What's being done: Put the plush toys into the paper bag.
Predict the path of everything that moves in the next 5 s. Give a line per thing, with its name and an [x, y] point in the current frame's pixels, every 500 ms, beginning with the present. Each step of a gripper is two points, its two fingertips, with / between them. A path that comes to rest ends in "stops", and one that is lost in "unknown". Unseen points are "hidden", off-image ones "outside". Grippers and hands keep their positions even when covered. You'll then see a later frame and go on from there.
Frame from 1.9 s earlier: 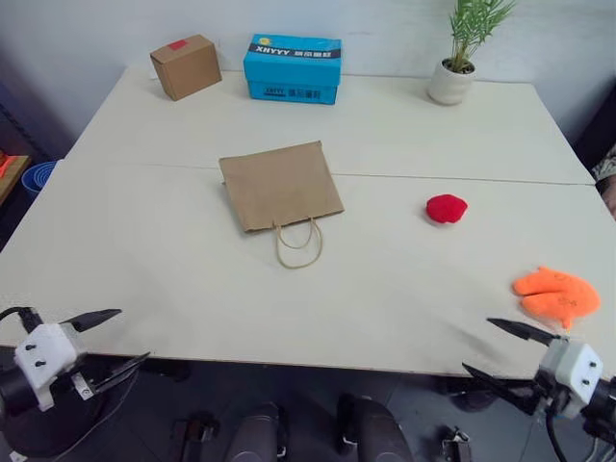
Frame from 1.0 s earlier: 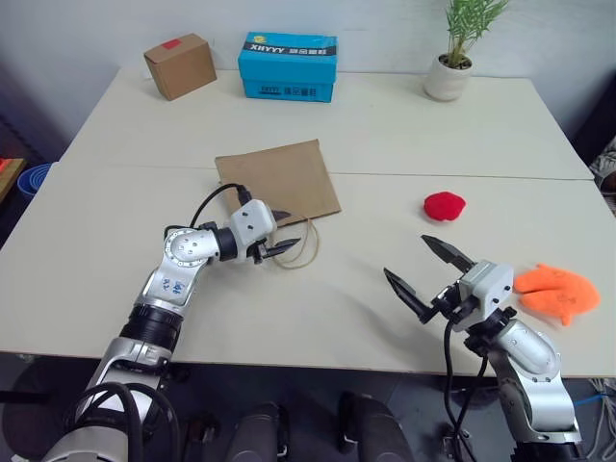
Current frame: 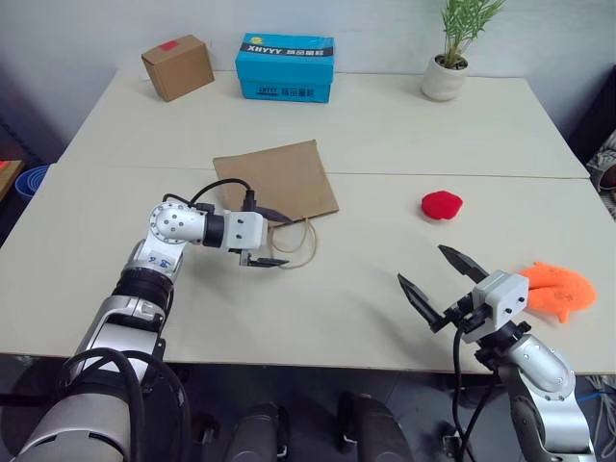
brown paper bag: [276, 186] [274, 186] [296, 225] [303, 226] [309, 226] [312, 241] [324, 245] stops
orange plush toy: [554, 290] [552, 288] [552, 288] [552, 288] [552, 288] [553, 289] [564, 296] [558, 293] [552, 289] [500, 280] [416, 269]
left gripper: [293, 220]/[290, 262] [295, 226]/[295, 229] [343, 200]/[344, 204] [343, 148]/[344, 153] [347, 106]/[348, 111] [364, 154]/[365, 159] [370, 176]/[371, 180] [370, 184]/[371, 187] [370, 191]/[371, 195] [371, 191]/[372, 195] [377, 189]/[377, 193]
right gripper: [438, 244]/[398, 273] [437, 246]/[397, 275] [349, 234]/[334, 248] [334, 242]/[324, 252] [324, 250]/[317, 255] [334, 254]/[327, 261] [528, 272]/[475, 290] [536, 270]/[499, 286] [543, 267]/[523, 282] [495, 261]/[485, 272] [409, 248]/[402, 259]

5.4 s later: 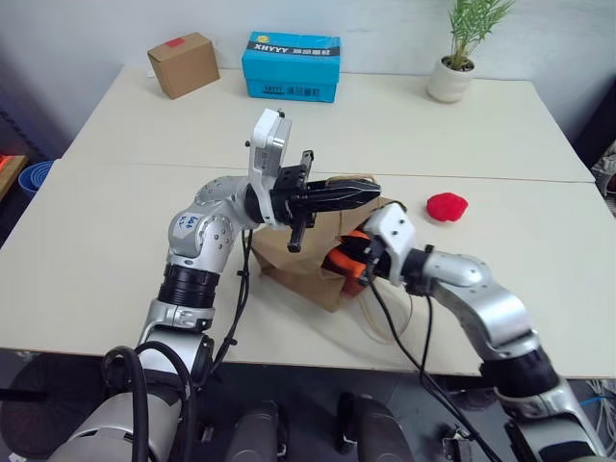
brown paper bag: [321, 244] [310, 244] [300, 243] [297, 237] [299, 234] [297, 233] [291, 224] [287, 223] [288, 229] [291, 227] [301, 225]
orange plush toy: [348, 260] [325, 254] [312, 252] [308, 248] [309, 245] [308, 244] [304, 230] [300, 223] [298, 226] [295, 226] [301, 229]
red plush toy: [447, 207] [443, 205] [438, 204] [437, 203] [427, 209] [364, 224] [316, 214] [326, 228] [322, 269] [322, 280] [324, 285]
left gripper: [381, 187]/[381, 192] [359, 176]/[359, 181] [341, 163]/[342, 168] [335, 154]/[336, 159] [333, 151]/[334, 156] [339, 160]/[339, 165] [349, 168]/[349, 173] [339, 160]/[339, 165] [326, 150]/[327, 155] [328, 152]/[328, 157] [328, 158]/[329, 163]
right gripper: [340, 237]/[336, 248] [347, 229]/[333, 262] [454, 259]/[420, 288] [481, 239]/[450, 255] [429, 205]/[416, 217] [364, 225]/[359, 232] [314, 213]/[311, 222] [329, 214]/[310, 231] [348, 238]/[324, 258] [350, 239]/[332, 269] [326, 269]/[311, 295]

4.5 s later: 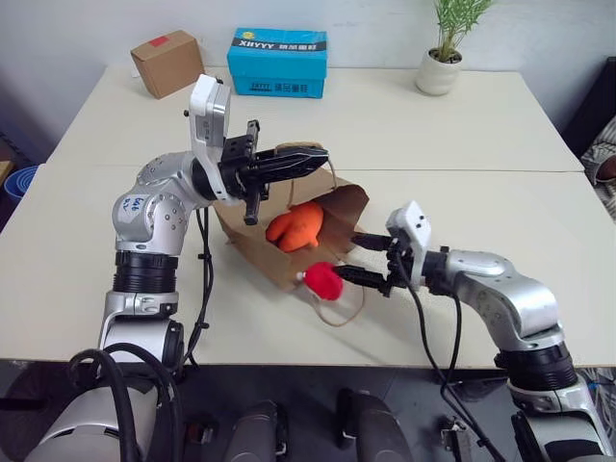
brown paper bag: [291, 227] [301, 225] [298, 226] [300, 229] [303, 231] [308, 231] [324, 229] [344, 229] [346, 230] [345, 230] [341, 231]
orange plush toy: [295, 226] [301, 229] [302, 228] [302, 229] [304, 232] [309, 234] [312, 235] hidden [363, 231] [359, 228] [357, 227]
red plush toy: [322, 280] [324, 285] [314, 242] [298, 247] [293, 254] [300, 259] [311, 244] [332, 226] stops
left gripper: [328, 152]/[328, 157] [328, 158]/[329, 163] [330, 160]/[331, 165] [334, 162]/[335, 167] [336, 165]/[336, 170] [334, 168]/[335, 173] [329, 152]/[330, 157] [317, 135]/[318, 148] [297, 167]/[299, 197] [278, 185]/[282, 214] [266, 201]/[271, 227]
right gripper: [350, 239]/[332, 269] [326, 269]/[311, 295] [314, 232]/[306, 242] [299, 235]/[287, 251] [316, 249]/[301, 271] [348, 277]/[337, 294] [366, 248]/[364, 252] [405, 191]/[403, 200] [420, 209]/[413, 234] [449, 222]/[434, 266] [442, 234]/[422, 281]

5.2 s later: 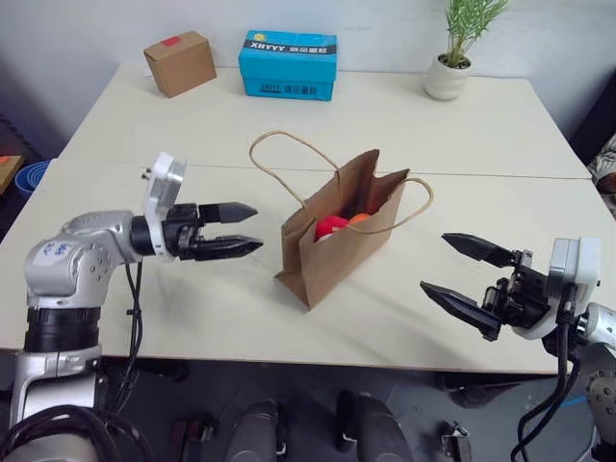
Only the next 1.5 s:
brown paper bag: [340, 231] [347, 233] [360, 243] [373, 254]
red plush toy: [331, 230] [337, 234] [349, 240] [361, 245]
left gripper: [258, 212]/[264, 243] [310, 245]/[328, 285] [313, 243]/[325, 267] [316, 240]/[322, 249]
right gripper: [441, 235]/[420, 283] [437, 262]/[418, 321] [458, 271]/[433, 330] [478, 281]/[448, 338]

